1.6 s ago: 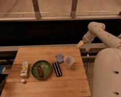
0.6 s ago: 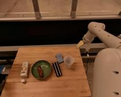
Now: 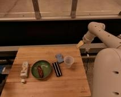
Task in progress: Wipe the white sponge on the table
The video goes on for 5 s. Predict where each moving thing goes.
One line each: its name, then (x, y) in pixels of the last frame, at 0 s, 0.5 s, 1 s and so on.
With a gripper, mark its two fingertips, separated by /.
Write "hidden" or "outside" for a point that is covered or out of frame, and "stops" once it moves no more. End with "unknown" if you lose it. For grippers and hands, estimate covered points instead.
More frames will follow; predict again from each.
robot's right gripper: (77, 48)/(86, 45) (77, 48)/(86, 45) (73, 45)/(81, 42) (63, 47)/(71, 43) (62, 52)/(69, 48) (62, 52)/(68, 48) (58, 57)/(64, 53) (57, 59)/(63, 55) (56, 59)/(62, 56) (57, 59)/(64, 55) (57, 60)/(63, 56)

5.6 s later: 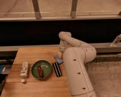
blue-grey sponge: (59, 59) (60, 60) (62, 57) (61, 55) (58, 56) (57, 58) (59, 60) (59, 59) (59, 59) (57, 57) (56, 57)
black case with white stripes: (57, 69) (57, 69) (57, 69) (57, 69) (57, 69) (57, 70) (57, 73) stops
robot's right gripper: (60, 59)/(61, 58) (61, 58)/(61, 58) (64, 56)/(64, 56) (64, 53)/(64, 53) (59, 54)/(59, 54) (58, 57)/(58, 57) (60, 57)/(61, 57) (60, 57)/(61, 57) (60, 57)/(61, 57) (60, 55)/(60, 55) (56, 55)/(57, 55)

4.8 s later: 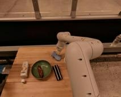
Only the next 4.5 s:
blue-grey sponge: (56, 56) (56, 59) (60, 60) (60, 57) (57, 58) (56, 60) (61, 59) (60, 56) (57, 58) (54, 60)
robot's right gripper: (57, 54)/(58, 54) (56, 57)/(56, 57) (61, 58)/(61, 58) (62, 55)/(63, 55) (57, 55)/(58, 55) (56, 58)/(57, 57) (63, 56)/(63, 56) (60, 53)/(60, 53) (55, 54)/(55, 54) (56, 58)/(57, 58)

